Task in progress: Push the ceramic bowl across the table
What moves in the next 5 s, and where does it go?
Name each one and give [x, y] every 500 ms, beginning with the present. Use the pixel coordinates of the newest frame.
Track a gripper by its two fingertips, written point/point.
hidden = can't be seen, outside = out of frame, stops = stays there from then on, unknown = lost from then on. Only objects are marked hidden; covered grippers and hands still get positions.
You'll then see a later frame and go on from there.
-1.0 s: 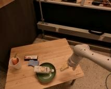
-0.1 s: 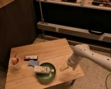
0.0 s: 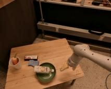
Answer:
robot's right gripper: [72, 69]/[61, 71] [72, 69]/[61, 71] [73, 69]/[62, 70] [73, 65]/[63, 66] [67, 65]/[64, 66] [64, 67]/[63, 67] [61, 68]/[61, 68] [59, 69]/[59, 69] [58, 70]/[57, 70] stops

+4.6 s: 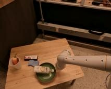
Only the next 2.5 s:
green ceramic bowl: [46, 73] [46, 73] [45, 73] [44, 73] [37, 75] [28, 78]
white drink carton: [43, 70] [43, 70] [43, 70] [42, 70] [34, 73] [24, 77]
robot's right gripper: [58, 70]/[57, 71] [57, 70]/[57, 70] [57, 70]/[57, 70] [57, 70]/[56, 70] [48, 70]/[47, 70] [39, 70]/[37, 71]

